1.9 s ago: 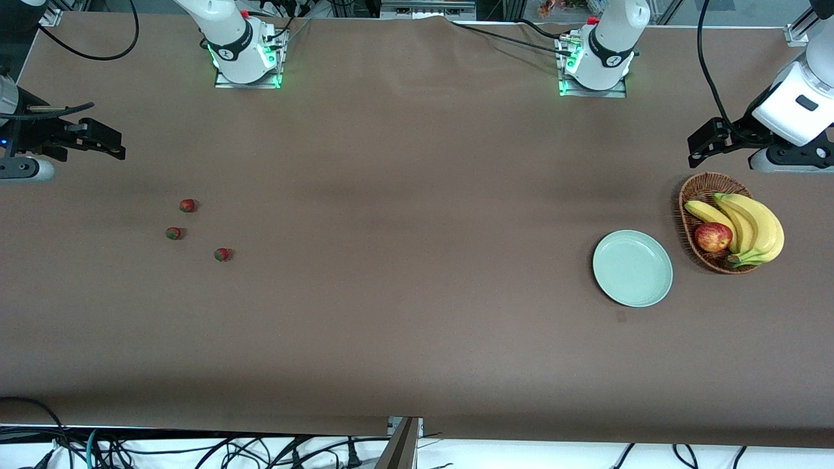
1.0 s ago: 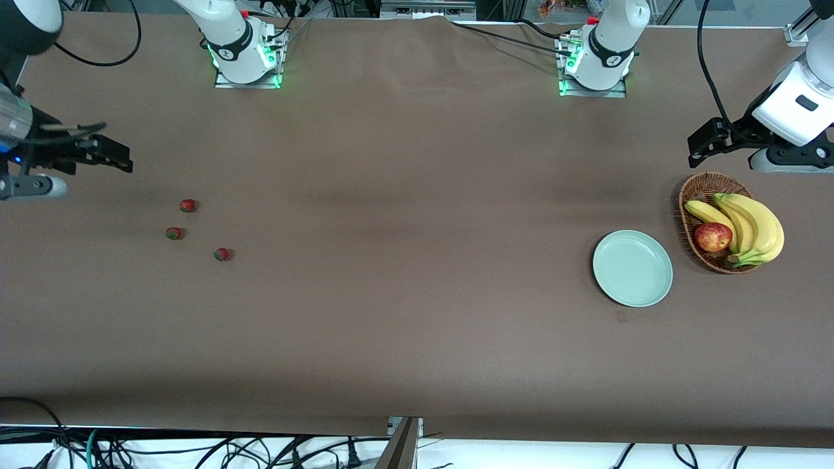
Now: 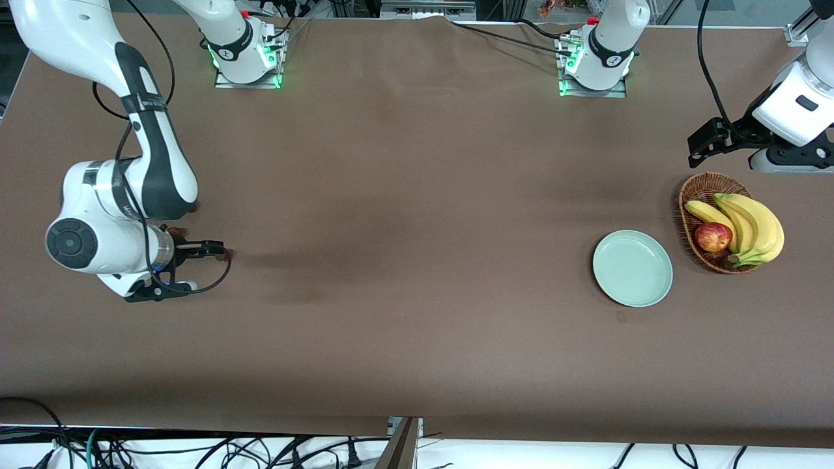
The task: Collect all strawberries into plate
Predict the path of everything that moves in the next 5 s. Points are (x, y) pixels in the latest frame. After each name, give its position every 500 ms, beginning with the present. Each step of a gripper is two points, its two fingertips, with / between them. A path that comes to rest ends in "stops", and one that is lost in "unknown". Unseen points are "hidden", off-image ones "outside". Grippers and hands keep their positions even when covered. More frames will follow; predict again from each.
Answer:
robot's left gripper: (691, 163)/(745, 164) (691, 163)/(745, 164) (691, 163)/(745, 164) (691, 163)/(745, 164) (691, 163)/(745, 164) (691, 163)/(745, 164) (691, 163)/(745, 164) (691, 163)/(745, 164) (691, 163)/(745, 164) (691, 163)/(746, 164) (674, 168)/(725, 169)
robot's right gripper: (178, 255)/(216, 251) (197, 258)/(232, 254) (206, 257)/(240, 254) (214, 253)/(237, 251) (219, 253)/(230, 252) (261, 261)/(273, 260) (381, 236)/(393, 238) (456, 213)/(468, 214) (472, 198)/(485, 198) (434, 217)/(469, 220) (323, 239)/(361, 244)

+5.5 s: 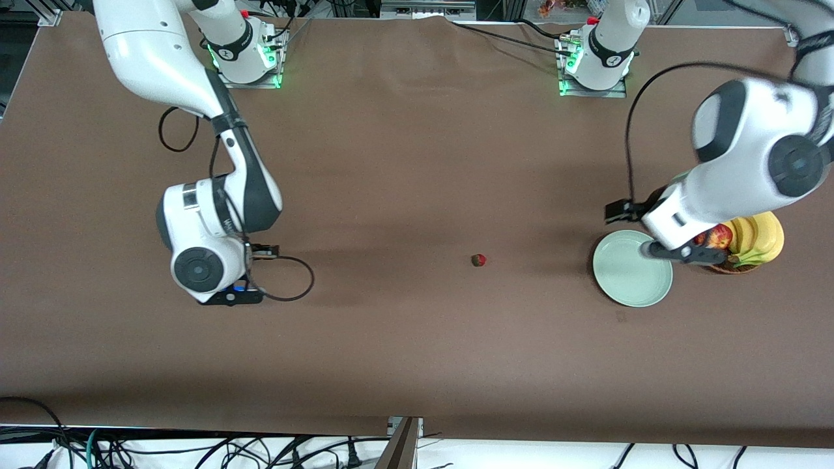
robot's left gripper: (607, 220)/(649, 225) (517, 239)/(554, 250) (476, 258)/(510, 269) (469, 257)/(500, 268) (470, 257)/(489, 264) (489, 261)/(500, 265) (589, 268)/(601, 275) (635, 267)/(645, 276) (634, 264)/(649, 277) (632, 266)/(661, 292) (600, 256)/(634, 276)
robot's right gripper: (226, 249)/(265, 249) (167, 252)/(204, 246) (166, 232)/(200, 226) (165, 212)/(198, 206) (171, 208)/(201, 202) (177, 207)/(198, 203) (182, 206)/(193, 203) (209, 236)/(221, 234) (297, 249)/(309, 251) (408, 246)/(419, 250) (459, 228)/(470, 232)

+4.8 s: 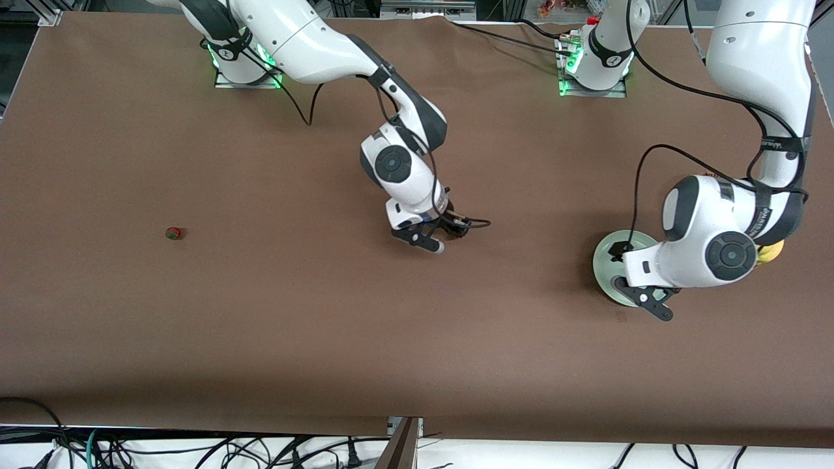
robot's left gripper: (614, 258)/(647, 281) (592, 254)/(626, 271) (572, 251)/(607, 264) (508, 252)/(544, 254) (458, 253)/(490, 246) (461, 256)/(491, 250) (462, 257)/(492, 251) (462, 258)/(488, 253) (465, 256)/(477, 254) (477, 258)/(488, 256) (537, 263)/(550, 263)
robot's right gripper: (449, 231)/(460, 235) (464, 226)/(482, 233) (389, 255)/(421, 266) (263, 261)/(300, 260) (182, 257)/(219, 249) (164, 251)/(199, 241) (152, 254)/(186, 242) (152, 244)/(184, 233) (154, 239)/(185, 228) (163, 234)/(180, 228) (167, 233)/(178, 230)

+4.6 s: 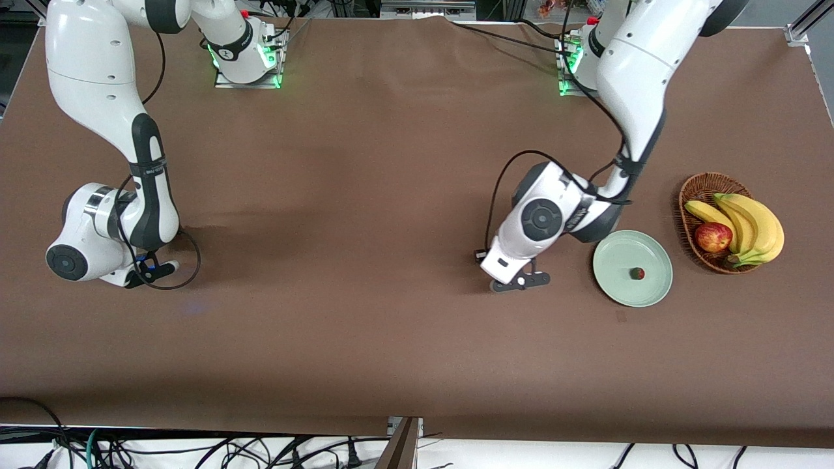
red strawberry: hidden hidden hidden hidden hidden (493, 246) (495, 280) (495, 285) (495, 289) hidden hidden
robot's left gripper: (488, 260)/(500, 258) (555, 263)/(569, 265) (622, 270)/(635, 275) (619, 266)/(636, 273) (610, 262)/(645, 276) (608, 262)/(643, 276) (584, 259)/(619, 272) (506, 257)/(542, 262) (485, 282)/(520, 285) (481, 290)/(516, 294) (484, 288)/(510, 292)
robot's right gripper: (165, 234)/(178, 229) (172, 237)/(182, 234) (245, 263)/(256, 260) (382, 252)/(393, 254) (467, 230)/(476, 234) (478, 225)/(496, 232) (427, 243)/(459, 256) (305, 255)/(344, 261) (167, 254)/(211, 252) (60, 208)/(114, 204) (65, 178)/(121, 172)

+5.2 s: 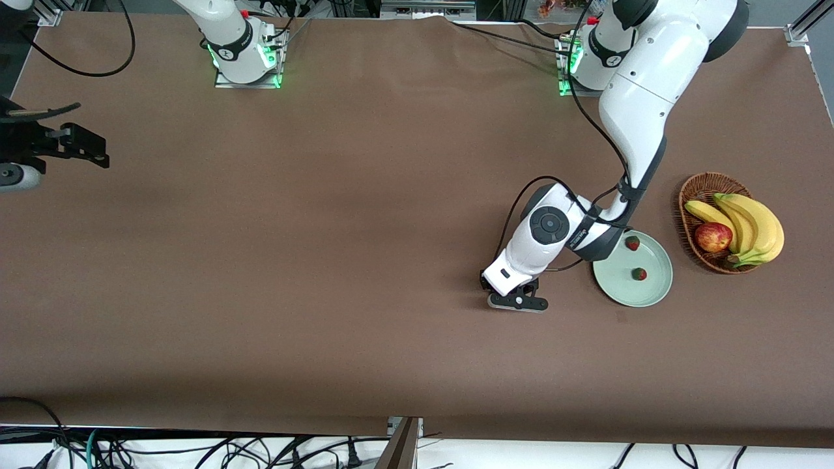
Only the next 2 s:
robot's left gripper: (490, 291)/(506, 293) (540, 292)/(553, 293) (614, 275)/(626, 280) (616, 265)/(646, 277) (633, 246)/(676, 262)
robot's right gripper: (46, 168)/(104, 163) (53, 169)/(109, 164) (55, 174)/(111, 168) (54, 184)/(110, 179) (52, 182)/(108, 177)

